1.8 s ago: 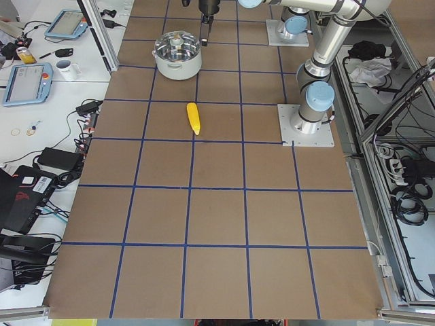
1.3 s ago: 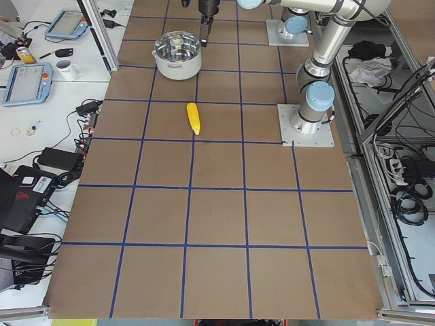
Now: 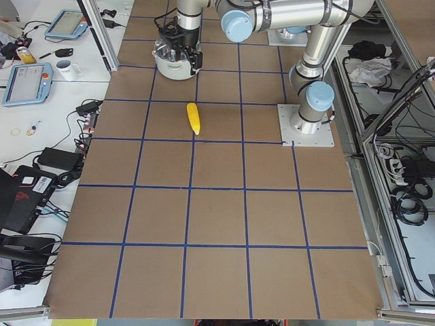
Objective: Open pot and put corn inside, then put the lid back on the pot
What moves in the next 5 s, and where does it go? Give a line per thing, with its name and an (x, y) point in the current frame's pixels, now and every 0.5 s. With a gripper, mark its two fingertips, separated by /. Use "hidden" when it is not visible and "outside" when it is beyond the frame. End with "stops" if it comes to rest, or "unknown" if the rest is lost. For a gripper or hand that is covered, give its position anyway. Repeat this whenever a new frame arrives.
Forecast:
yellow corn cob: (194, 118) (194, 118) (194, 118) (194, 118) (194, 118) (194, 118) (194, 118) (194, 118) (192, 116) (190, 113) (188, 110)
robot's left gripper: (193, 75)/(180, 62) (187, 81)/(168, 71) (188, 91)/(168, 87) (196, 101)/(177, 102) (196, 108)/(178, 110) (199, 110)/(181, 112) (202, 113)/(185, 115) (203, 114)/(187, 117) (200, 113)/(189, 115) (195, 108)/(189, 108) (193, 104)/(187, 103)
robot's right gripper: outside outside outside outside outside outside (173, 6)/outside (165, 34)/(173, 27) (168, 41)/(174, 32) (174, 44)/(179, 34) (174, 43)/(178, 35)

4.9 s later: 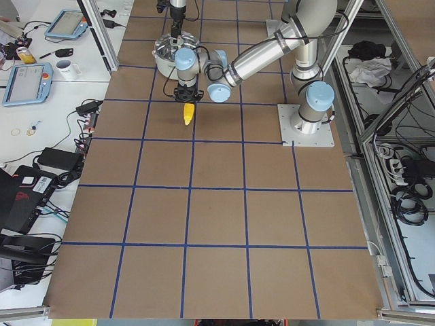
yellow corn cob: (189, 111) (186, 108) (184, 103) (181, 97) (181, 80) (180, 63) (181, 47) (181, 43) (180, 45) stops
glass pot lid: (177, 46) (177, 46) (176, 39) (175, 32) hidden hidden hidden hidden hidden hidden hidden
robot's left gripper: (194, 104)/(187, 104) (192, 103)/(185, 101) (190, 99)/(183, 98) (187, 90)/(180, 89) (184, 76)/(177, 74) (184, 57)/(178, 55) (188, 44)/(181, 41) (185, 36)/(179, 34) (182, 39)/(176, 37) stops
robot's right gripper: (174, 43)/(178, 34) (174, 43)/(177, 37) (174, 41)/(177, 36) (176, 23)/(178, 19) outside outside outside stops

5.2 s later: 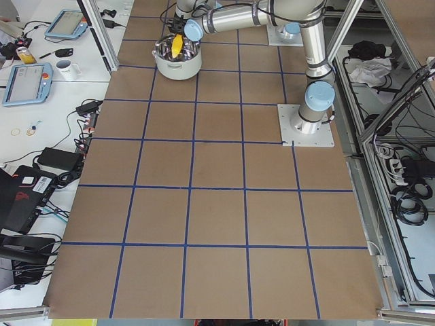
yellow corn cob: (177, 46) (177, 47) (177, 48) (177, 49) (175, 48) (174, 50) (175, 53) stops
robot's left gripper: (181, 41)/(175, 39) (182, 41)/(176, 39) (182, 43)/(176, 41) (180, 44)/(174, 42) (179, 43)/(172, 41) (182, 43)/(168, 38) (182, 42)/(166, 34) (169, 37)/(157, 22) (164, 43)/(156, 26) (178, 48)/(170, 34) (188, 46)/(180, 33)
robot's right gripper: outside outside outside outside outside outside outside outside (179, 4)/outside (177, 27)/(179, 23) (175, 35)/(178, 31)

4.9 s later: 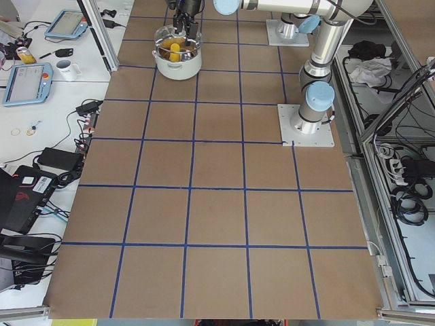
robot's left gripper: (186, 47)/(178, 34) (190, 44)/(182, 31) (191, 42)/(183, 29) (192, 43)/(185, 30) (193, 42)/(186, 30) (193, 42)/(186, 30) (193, 42)/(186, 29) (194, 42)/(186, 29) (194, 42)/(186, 29) (195, 44)/(187, 31) (196, 43)/(191, 31)

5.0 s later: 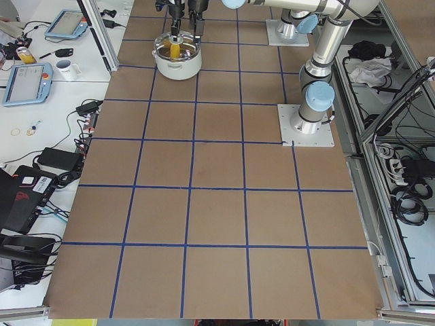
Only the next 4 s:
robot's left gripper: (196, 43)/(191, 31) (196, 37)/(194, 23) (195, 36)/(194, 22) (194, 36)/(194, 22) (195, 36)/(194, 22) (195, 35)/(194, 22) (200, 37)/(198, 24) stops
robot's right gripper: (175, 41)/(177, 36) (175, 42)/(177, 37) (176, 43)/(178, 38) (175, 41)/(178, 33) (181, 10)/(183, 1) outside outside stops

